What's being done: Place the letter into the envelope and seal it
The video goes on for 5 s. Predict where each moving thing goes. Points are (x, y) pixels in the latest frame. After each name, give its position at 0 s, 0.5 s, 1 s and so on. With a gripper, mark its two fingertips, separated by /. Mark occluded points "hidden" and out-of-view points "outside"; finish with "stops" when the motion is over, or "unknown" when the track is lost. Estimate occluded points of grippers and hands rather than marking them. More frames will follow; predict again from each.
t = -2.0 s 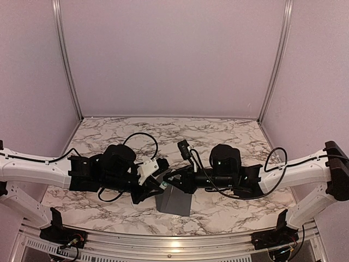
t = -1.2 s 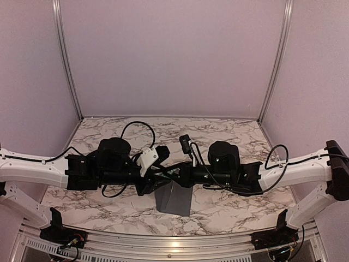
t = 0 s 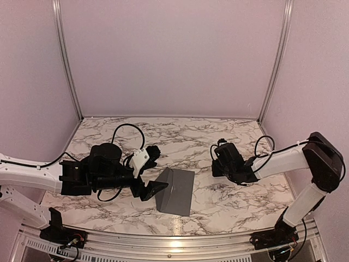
robot's left gripper: (156, 165)/(167, 185) (156, 165)/(167, 185) (155, 165)/(167, 185) (149, 170)/(163, 185) (135, 166)/(147, 170) (127, 174)/(136, 175) (141, 179)/(149, 180) (153, 181)/(160, 184) (162, 185)/(168, 188) (165, 185)/(171, 188) (168, 183)/(172, 185)
robot's right gripper: (217, 165)/(219, 164) (216, 163)/(220, 163) (216, 155)/(230, 155) (221, 152)/(236, 152) (214, 159)/(224, 157) (196, 179)/(198, 178) (188, 185)/(188, 185) (187, 186)/(187, 186) (186, 185)/(186, 185) (185, 186)/(185, 186) (180, 178)/(180, 178)

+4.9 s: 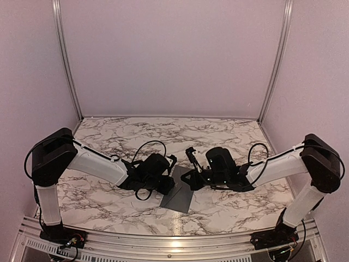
robot's left gripper: (168, 183)/(173, 185) (168, 183)/(172, 185) (165, 184)/(169, 186) (171, 190)/(174, 192) (172, 193)/(175, 194) (173, 193)/(175, 194) (173, 193)/(175, 194) (174, 193)/(176, 194) (173, 193)/(176, 194) (174, 192)/(176, 193) (177, 176)/(179, 176)
robot's right gripper: (181, 179)/(181, 179) (175, 182)/(175, 182) (176, 183)/(176, 183) (176, 184)/(176, 184) (178, 185)/(178, 185) (178, 184)/(178, 184) (181, 180)/(181, 180) (178, 188)/(178, 188) (179, 184)/(179, 184) stops

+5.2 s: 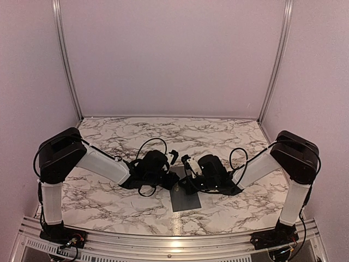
robot's right gripper: (179, 184)/(179, 184) (181, 187)/(181, 187) (180, 185)/(180, 185) (174, 188)/(174, 188) (179, 191)/(179, 191) (176, 185)/(176, 185) (182, 186)/(182, 186) (181, 183)/(181, 183) (182, 187)/(182, 187) (183, 185)/(183, 185) (178, 186)/(178, 186)

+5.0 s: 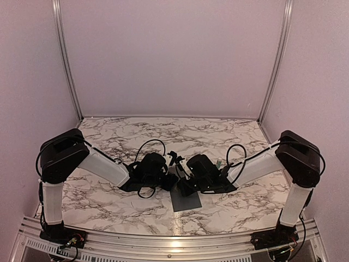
robot's left gripper: (176, 179)/(177, 180) (175, 179)/(177, 180) (175, 180)/(177, 180) (172, 180)/(174, 181) (166, 156)/(172, 159) (130, 137)/(147, 143) (90, 131)/(112, 133) (65, 141)/(86, 140) (65, 144)/(85, 143) stops
robot's right gripper: (178, 185)/(178, 185) (179, 187)/(179, 187) (182, 191)/(182, 191) (187, 185)/(187, 185) (193, 160)/(199, 157) (219, 138)/(236, 135) (238, 134)/(261, 134) (266, 135)/(287, 141) (263, 151)/(283, 154) (261, 147)/(280, 149) (260, 141)/(279, 144)

